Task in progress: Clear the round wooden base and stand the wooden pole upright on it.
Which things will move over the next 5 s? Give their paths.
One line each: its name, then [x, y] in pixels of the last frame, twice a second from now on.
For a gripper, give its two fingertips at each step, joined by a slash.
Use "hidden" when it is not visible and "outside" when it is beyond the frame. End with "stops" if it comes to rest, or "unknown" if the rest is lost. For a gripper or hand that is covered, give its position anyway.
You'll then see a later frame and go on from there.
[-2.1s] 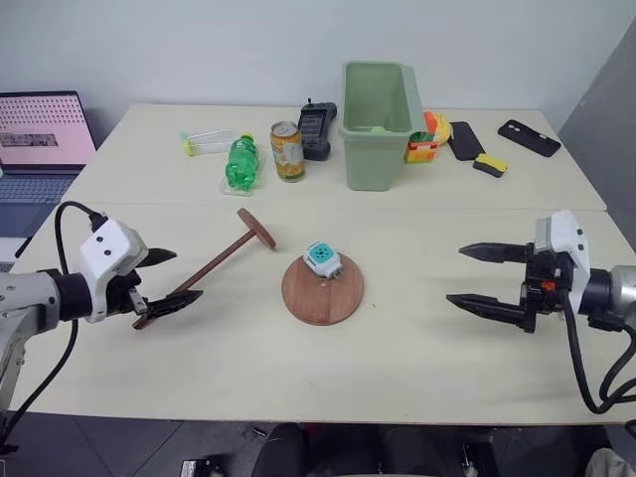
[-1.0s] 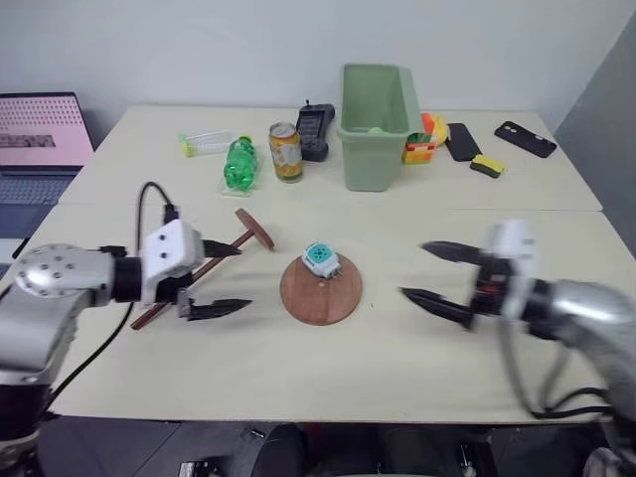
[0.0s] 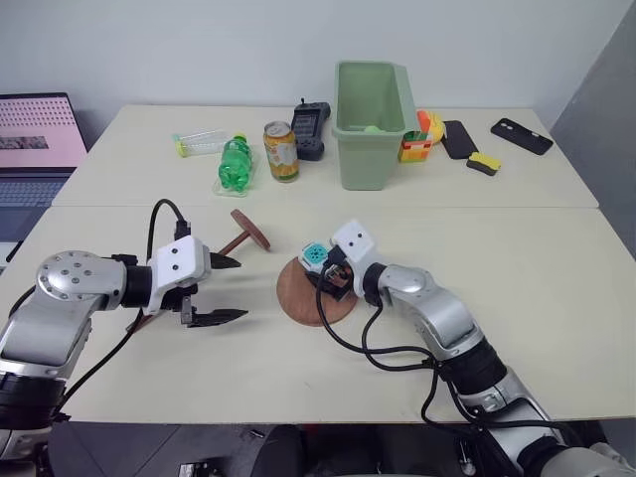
white and teal plug adapter: [317, 258] [324, 252] [400, 251] [528, 267] [530, 273] hidden [532, 278] stops
wooden pole with disc top: [217, 260] [217, 260] [217, 260] [217, 260] [217, 260] [217, 260] [217, 260] [217, 260] [217, 258] [215, 255] [272, 202]
left gripper: [241, 265]/[248, 312] [254, 255]/[264, 302] [311, 239]/[324, 287] [395, 236]/[406, 284] [371, 233]/[382, 280] [245, 212]/[264, 252] [216, 228]/[233, 261] [230, 235]/[243, 265] [230, 242]/[240, 262] [229, 247]/[237, 259] [289, 204]/[296, 213]
right gripper: [324, 248]/[303, 273] [327, 245]/[306, 266] [400, 244]/[381, 257] [527, 261]/[507, 265] [522, 259]/[496, 267] [426, 244]/[402, 287] [371, 291]/[359, 343] [368, 294]/[354, 347] [366, 292]/[352, 347] [366, 288]/[353, 345] [386, 283]/[369, 336]

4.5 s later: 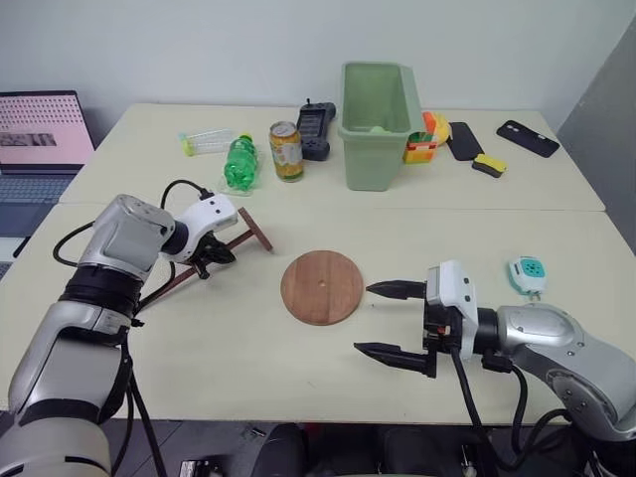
wooden pole with disc top: [215, 255] [272, 202] [319, 161] [325, 171] [332, 181] [333, 184] [338, 187] [336, 189] [328, 197] [315, 195] [305, 187]
left gripper: [229, 247]/[237, 259] [289, 204]/[296, 213] [339, 171]/[345, 177] [344, 178]/[351, 185] [350, 186]/[357, 193] [351, 188]/[358, 195] [354, 190]/[361, 197] [353, 192]/[360, 198] [344, 201]/[352, 207] [332, 214]/[344, 222] [323, 232]/[338, 247]
right gripper: [366, 288]/[353, 345] [386, 283]/[369, 336] [400, 279]/[381, 329] [393, 281]/[375, 330] [387, 283]/[368, 332] [385, 284]/[367, 332] [385, 286]/[367, 335] stops

